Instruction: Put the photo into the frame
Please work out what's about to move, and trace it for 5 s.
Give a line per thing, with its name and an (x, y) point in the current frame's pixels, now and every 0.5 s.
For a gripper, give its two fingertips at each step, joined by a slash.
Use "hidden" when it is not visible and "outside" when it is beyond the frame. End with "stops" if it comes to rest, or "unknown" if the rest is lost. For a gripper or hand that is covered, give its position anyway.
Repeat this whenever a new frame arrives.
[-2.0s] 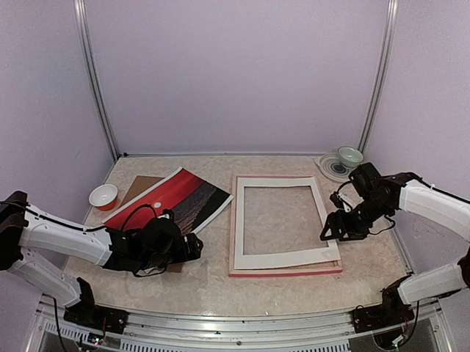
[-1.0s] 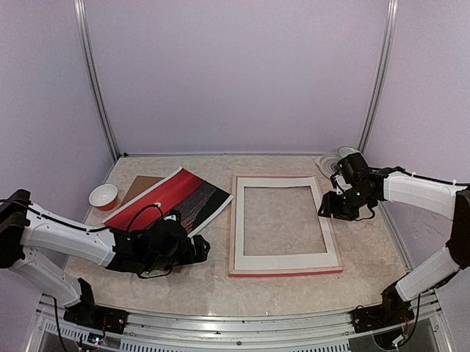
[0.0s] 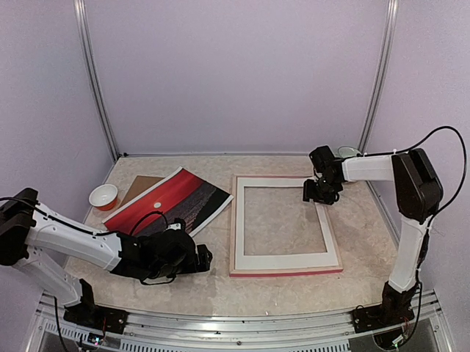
robot's left gripper: (183, 260)/(211, 256) (185, 258)/(213, 254) (180, 243)/(210, 240) (154, 232)/(182, 224) (143, 244)/(170, 237) (139, 253)/(165, 244) (139, 254)/(164, 245) (139, 254)/(164, 245) (138, 254)/(162, 245) (141, 256)/(161, 249) (145, 257)/(163, 251)
robot's right gripper: (305, 199)/(320, 201) (301, 199)/(316, 201) (305, 166)/(326, 170) (266, 184)/(288, 187) (218, 200)/(240, 203) (202, 206)/(223, 214) (202, 206)/(223, 217) (201, 201)/(220, 213) (200, 198)/(217, 210) (202, 195)/(216, 209) (199, 196)/(212, 209)

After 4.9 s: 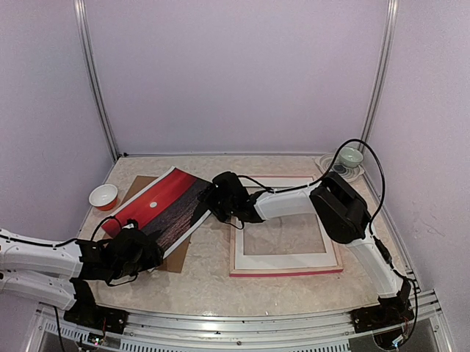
red sunset photo: (163, 213) (163, 212) (175, 210) (204, 176) (270, 136) (315, 133) (320, 136) (321, 137) (320, 136) (304, 132) (263, 154)
pink-edged wooden picture frame: (281, 224) (283, 224) (287, 224) (288, 224) (288, 224) (288, 224) (288, 224) (285, 224) (276, 223) (266, 223) (261, 223)
white mat board: (281, 222) (282, 222) (286, 222) (287, 222) (287, 222) (287, 222) (287, 222) (284, 222) (276, 221) (265, 221) (261, 221)
robot's left gripper: (145, 257)/(163, 251) (146, 258)/(165, 252) (143, 251)/(164, 244) (144, 247)/(167, 238) (172, 229)/(201, 225) (216, 222)/(245, 223) (226, 226)/(246, 227) (230, 226)/(241, 226) (226, 223)/(232, 223) (214, 222)/(220, 222) (205, 221)/(213, 221)
robot's right gripper: (199, 195)/(213, 209) (206, 207)/(208, 209) (212, 199)/(212, 199) (228, 154)/(228, 154) (295, 119)/(295, 119) (334, 129)/(334, 129) (341, 131)/(341, 131) (343, 131)/(343, 131) (342, 132)/(342, 132) (331, 136)/(331, 136) (315, 145)/(315, 145)

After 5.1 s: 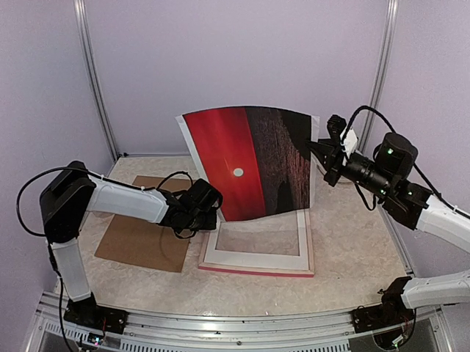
red sunset photo: (253, 161) (259, 154) (261, 150) (259, 130) (259, 116) (259, 136) (267, 152) (264, 175) (261, 199) (268, 215) (265, 216)
robot's left gripper: (201, 219)/(212, 219) (191, 207)/(206, 206) (187, 205)/(202, 204) (185, 202)/(200, 200) (183, 201)/(198, 200) (181, 200)/(196, 199) (182, 206)/(196, 204) (181, 203)/(196, 201) (181, 206)/(195, 204) (182, 210)/(196, 208) (185, 212)/(200, 210)
robot's right gripper: (307, 142)/(307, 142) (310, 131)/(310, 131) (309, 122)/(309, 121) (306, 100)/(306, 100) (303, 87)/(304, 87) (299, 126)/(299, 126) (308, 150)/(309, 150) (308, 160)/(308, 160) (307, 176)/(311, 169) (311, 193)/(318, 183) (305, 205)/(319, 193)

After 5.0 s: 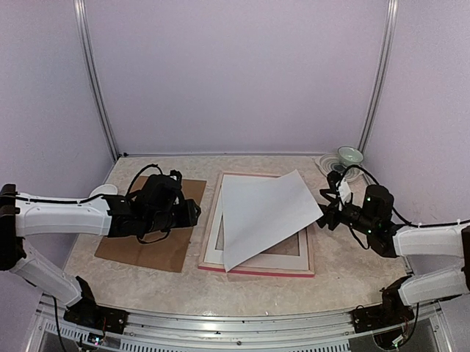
red sunset photo: (265, 216) (263, 217) (263, 219) (262, 220) (262, 221) (264, 222) (265, 223) (266, 224) (268, 225) stops
robot's left gripper: (185, 212)/(200, 211) (187, 214)/(202, 213) (185, 217)/(200, 215) (182, 216)/(197, 215) (182, 216)/(197, 215) (181, 217)/(196, 215) (180, 221)/(195, 219) (179, 223)/(194, 221) (179, 223)/(194, 221) (180, 224)/(195, 222) (182, 226)/(197, 224)
robot's right gripper: (305, 205)/(320, 192) (299, 214)/(317, 205) (298, 228)/(314, 227) (300, 232)/(311, 231) (302, 236)/(311, 238) (309, 238)/(313, 242) (313, 242)/(316, 248) (316, 242)/(320, 249) (325, 235)/(336, 245) (332, 234)/(347, 246) (315, 230)/(331, 240)

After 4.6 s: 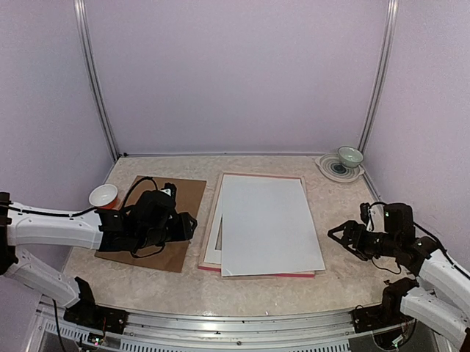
robot's right gripper: (329, 233)/(344, 245) (312, 227)/(328, 237) (306, 227)/(317, 235) (311, 232)/(316, 238) (311, 236)/(314, 241) (312, 227)/(314, 232) (310, 230)/(311, 233) (309, 230)/(309, 230) (307, 223)/(307, 223) (299, 229)/(299, 229) (302, 209)/(302, 209)

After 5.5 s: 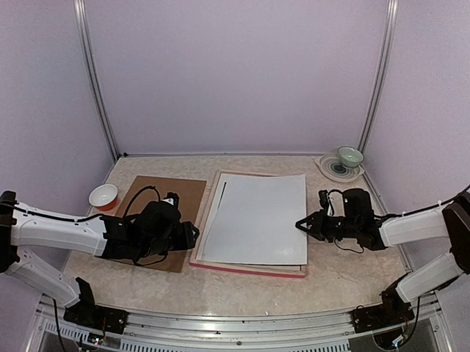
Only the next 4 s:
red sunset photo: (260, 221) (259, 222) (259, 222) (259, 220) (259, 218) (259, 210) (259, 216) (257, 220) (256, 198)
robot's right gripper: (296, 225)/(299, 227) (290, 219)/(295, 224) (288, 219)/(294, 226) (286, 217)/(287, 219) (284, 206)/(284, 207) (280, 190)/(280, 191) (276, 183)/(276, 183) (279, 217)/(280, 218) (271, 168)/(272, 169)

